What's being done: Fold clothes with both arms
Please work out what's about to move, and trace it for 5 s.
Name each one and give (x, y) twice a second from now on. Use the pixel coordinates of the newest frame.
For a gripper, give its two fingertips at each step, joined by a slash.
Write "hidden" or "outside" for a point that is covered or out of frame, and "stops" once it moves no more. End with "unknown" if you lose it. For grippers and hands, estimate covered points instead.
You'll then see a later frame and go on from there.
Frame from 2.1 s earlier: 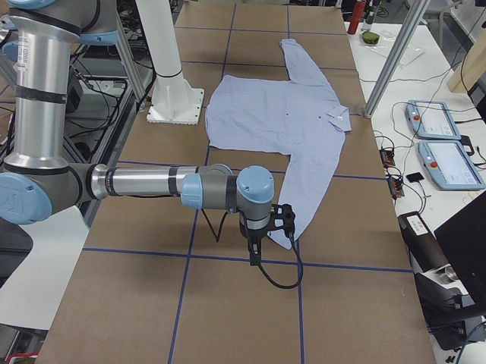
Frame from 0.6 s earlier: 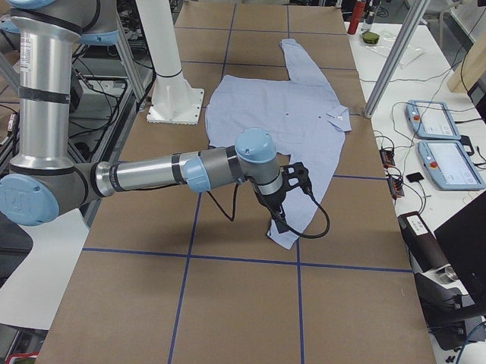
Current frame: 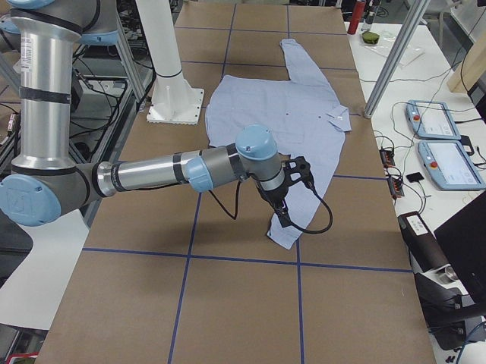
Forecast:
light blue shirt: (284, 127) (284, 127) (284, 127) (284, 127) (284, 127) (284, 127) (284, 127) (284, 127) (283, 125) (282, 121) (281, 118)
robot's right gripper: (281, 194)/(288, 219) (288, 193)/(291, 216) (289, 212)/(288, 235) (282, 214)/(281, 234) (274, 221)/(274, 237) (273, 226)/(272, 239) (273, 230)/(272, 242) (274, 233)/(274, 235) (279, 218)/(279, 218) (302, 165)/(302, 165) (312, 109)/(312, 109)

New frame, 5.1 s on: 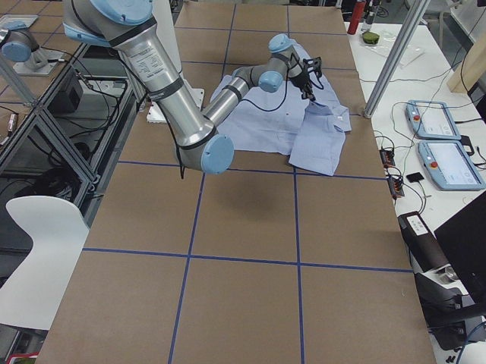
robot's left gripper: outside outside outside outside outside outside outside outside outside/(283, 3) (285, 10)/(284, 15) (285, 20)/(285, 24)
robot's right gripper: (313, 98)/(313, 99) (314, 79)/(314, 79) (306, 76)/(306, 77) (303, 75)/(303, 75) (301, 73)/(300, 77) (307, 65)/(307, 75) (322, 73)/(326, 86) (321, 103)/(329, 118) (305, 123)/(314, 141) stops

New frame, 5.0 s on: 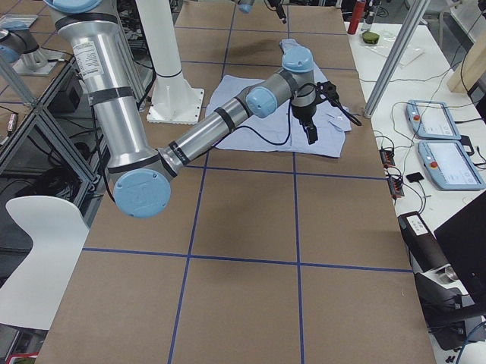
robot's left gripper: (285, 20)/(285, 24) (287, 29)/(288, 33) (285, 39)/(286, 42) (284, 40)/(285, 43) (284, 41)/(285, 44) (284, 43)/(284, 43) (289, 45)/(289, 45) (302, 54)/(302, 55) (305, 66)/(305, 66) (305, 77)/(305, 77) (297, 89)/(297, 90)

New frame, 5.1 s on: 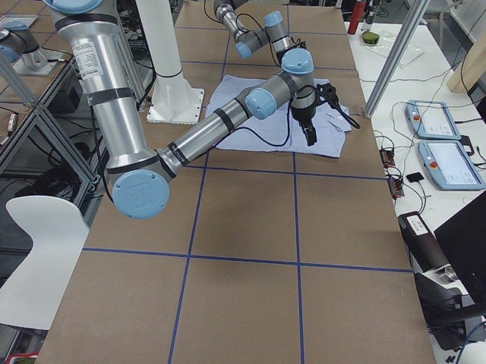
robot's left gripper: (296, 93)/(296, 93) (292, 101)/(292, 102) (286, 94)/(284, 100) (279, 67)/(274, 71) (269, 47)/(264, 51) (255, 45)/(252, 50) (233, 62)/(233, 66) (230, 70)/(230, 76) (230, 76)/(230, 80) stops
robot's right gripper: (302, 126)/(311, 144) (302, 127)/(310, 145) (302, 123)/(308, 142) (286, 106)/(287, 123) (256, 93)/(253, 110) (241, 101)/(237, 116) stops

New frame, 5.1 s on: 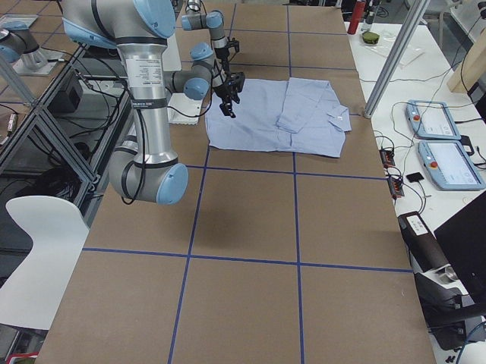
light blue shirt: (276, 116) (276, 116) (276, 116) (276, 116) (276, 116) (276, 116) (274, 114) (270, 108) (266, 103) (266, 100) (273, 104)
robot's left gripper: (229, 76)/(229, 80) (228, 78)/(228, 79) (228, 78)/(228, 78) (228, 77)/(228, 77) (228, 77)/(228, 77) (228, 76)/(228, 76) (228, 76)/(228, 76) (228, 75)/(228, 75) (221, 61)/(221, 61) (220, 33)/(220, 33) (253, 43)/(253, 43)
robot's right gripper: (238, 102)/(234, 117) (237, 103)/(233, 118) (231, 113)/(227, 129) (223, 128)/(218, 144) (217, 134)/(212, 147) (215, 139)/(212, 148) (215, 140)/(212, 148) (214, 141)/(214, 142) (214, 116)/(214, 116) (218, 85)/(218, 86) (248, 86)/(248, 86)

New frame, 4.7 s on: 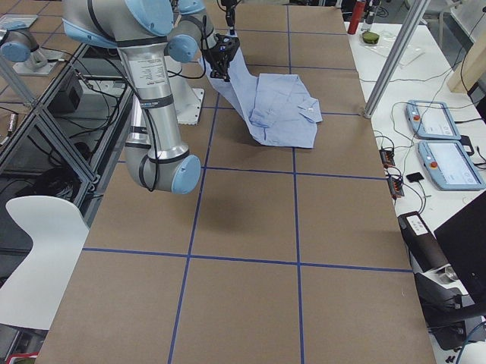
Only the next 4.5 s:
light blue shirt: (270, 102) (276, 106) (281, 109) (283, 110) stops
robot's left gripper: (232, 35)/(232, 35) (266, 46)/(266, 47) (283, 58)/(283, 58) (294, 62)/(294, 62) (298, 71)/(298, 71) (299, 74)/(299, 74) (301, 72)/(301, 72) (304, 67)/(302, 72) (292, 57)/(289, 64) (269, 67)/(266, 73)
robot's right gripper: (228, 81)/(227, 82) (267, 94)/(267, 94) (294, 107)/(294, 107) (303, 105)/(303, 105) (307, 122)/(307, 122) (308, 129)/(308, 129) (310, 131)/(310, 131) (311, 128)/(310, 134) (310, 119)/(309, 135) (310, 117)/(308, 133)

